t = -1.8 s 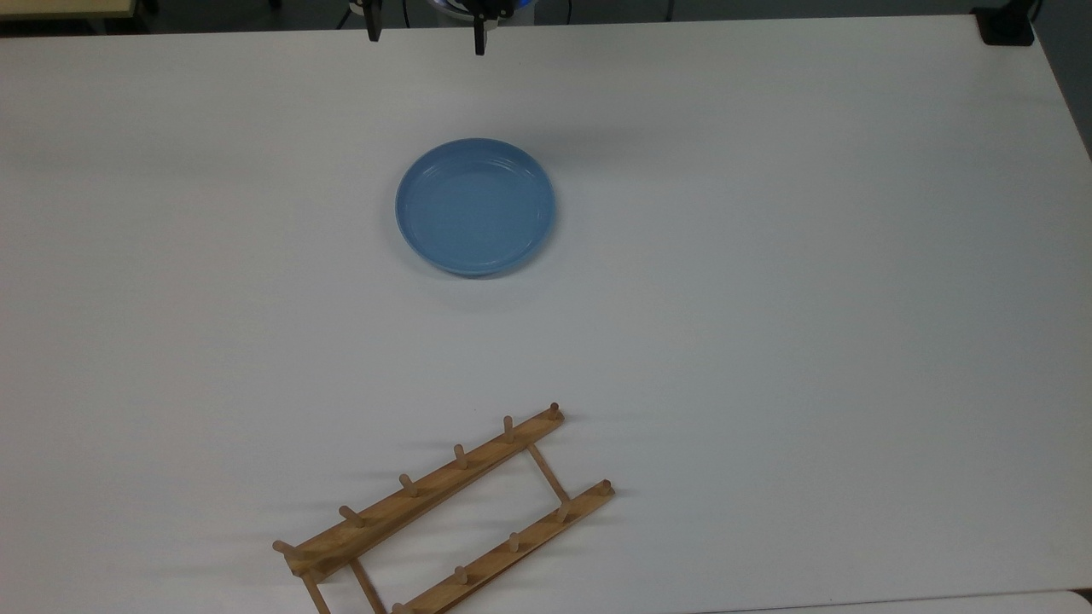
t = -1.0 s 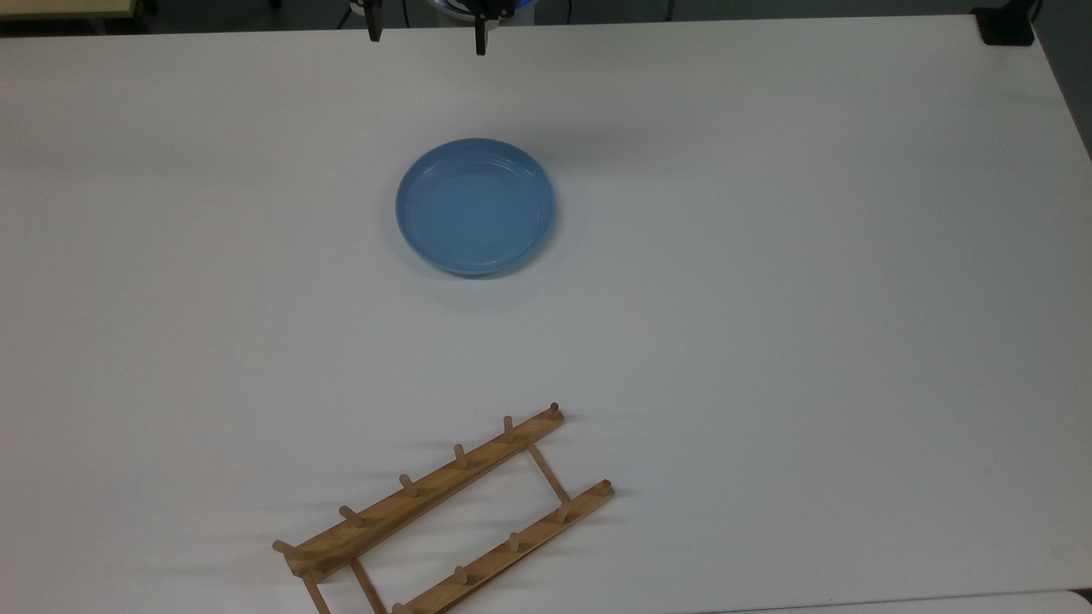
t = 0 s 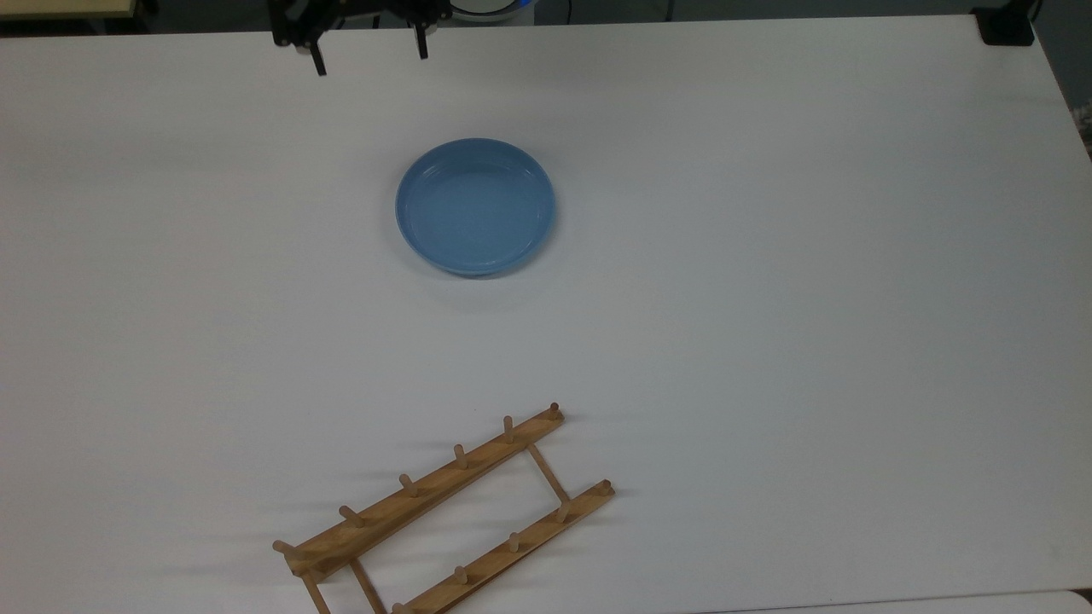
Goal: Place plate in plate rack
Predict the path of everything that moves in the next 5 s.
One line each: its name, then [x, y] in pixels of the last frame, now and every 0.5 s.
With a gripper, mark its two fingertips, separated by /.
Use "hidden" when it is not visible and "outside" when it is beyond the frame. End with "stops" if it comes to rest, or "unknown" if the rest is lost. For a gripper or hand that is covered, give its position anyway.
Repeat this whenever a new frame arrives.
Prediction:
blue plate: [476, 206] [476, 206] [476, 206] [476, 206] [476, 206] [478, 217] [478, 225] [456, 237] [415, 259] [332, 308] [261, 369]
gripper: [330, 76]/[421, 61] [342, 154]/[420, 137] [333, 192]/[403, 181] [351, 200]/[417, 201] [376, 211]/[425, 214] [407, 225]/[417, 225] [405, 225]/[412, 226] [392, 223]/[395, 223] [325, 234]/[328, 235] [216, 254]/[220, 255] [140, 271]/[145, 273]

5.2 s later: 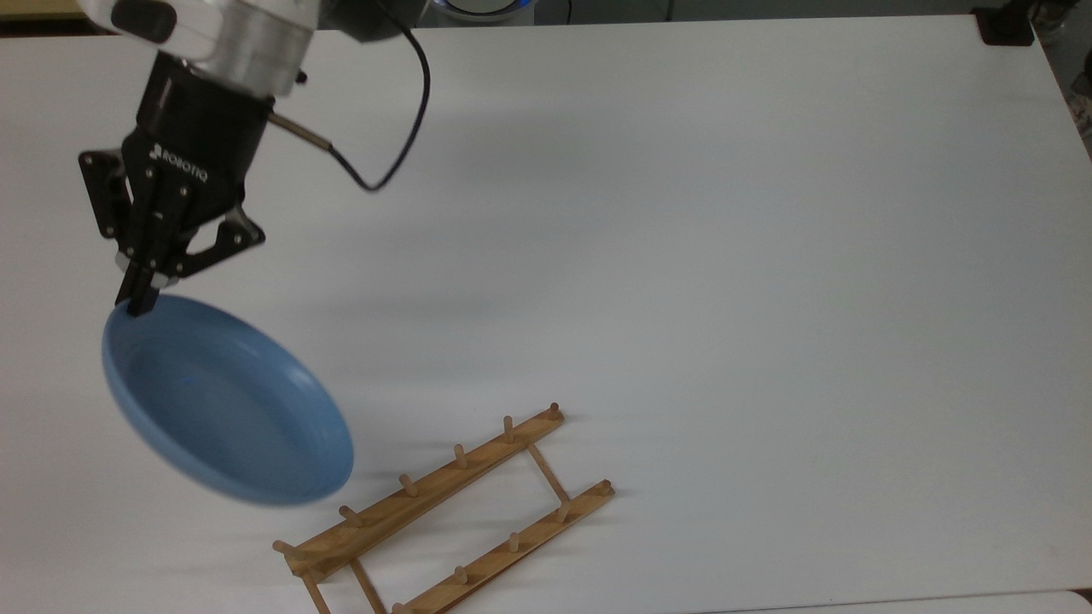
blue plate: [227, 399] [211, 465] [231, 518] [282, 545] [309, 554] [326, 561] stops
gripper: [128, 304]/[132, 306] [124, 350]/[128, 353] [143, 398]/[148, 402] [198, 439]/[203, 442] [238, 460]/[242, 463] [253, 470]/[269, 482] [236, 422]/[328, 490] [276, 265]/[362, 335] [464, 96]/[531, 156] outside/[595, 45] outside

